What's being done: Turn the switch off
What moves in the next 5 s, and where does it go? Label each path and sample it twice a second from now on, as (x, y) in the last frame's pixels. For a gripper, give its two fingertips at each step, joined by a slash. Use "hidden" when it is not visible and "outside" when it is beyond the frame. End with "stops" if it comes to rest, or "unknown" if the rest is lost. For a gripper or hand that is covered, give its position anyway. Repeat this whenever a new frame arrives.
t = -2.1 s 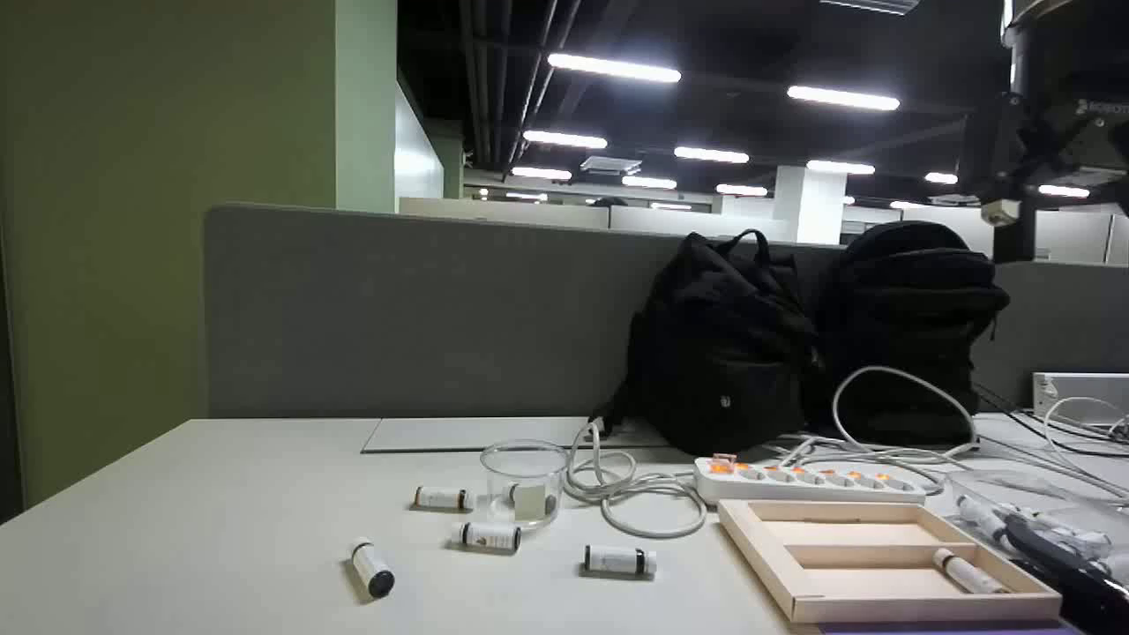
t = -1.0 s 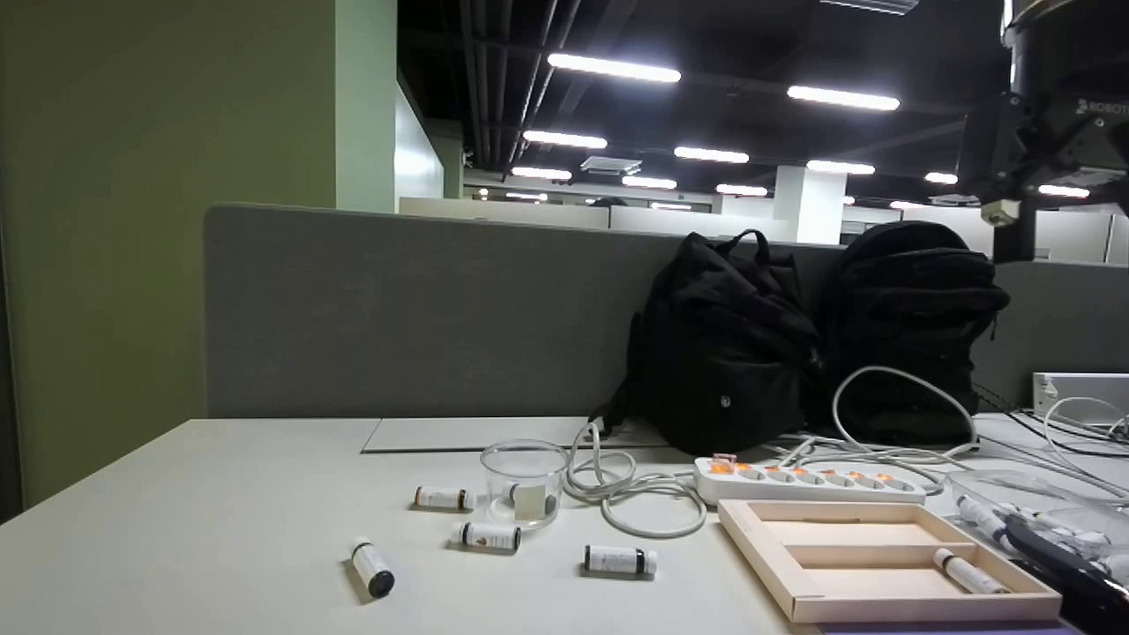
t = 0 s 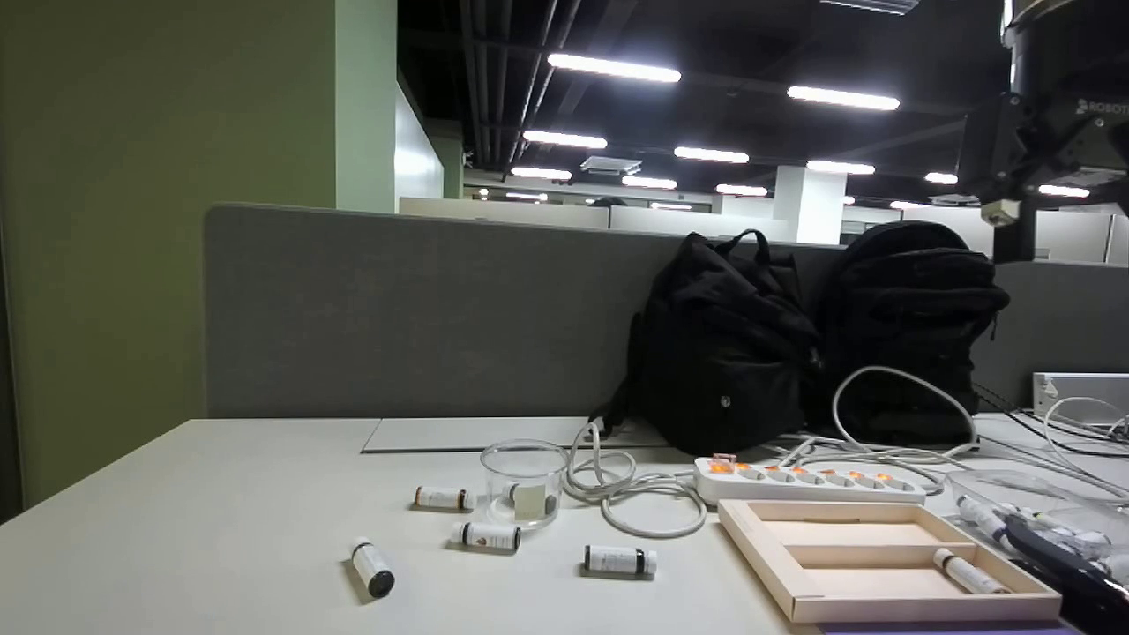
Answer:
black robot gripper: (1014, 263)/(1127, 279) (1014, 263)/(1127, 279) (996, 263)/(1115, 280) (915, 300)/(1019, 316) (819, 345)/(892, 350) (773, 362)/(828, 367) (754, 365)/(792, 372) (740, 379)/(759, 385) (727, 417)/(737, 420) (721, 442)/(730, 446) (718, 453)/(727, 457)

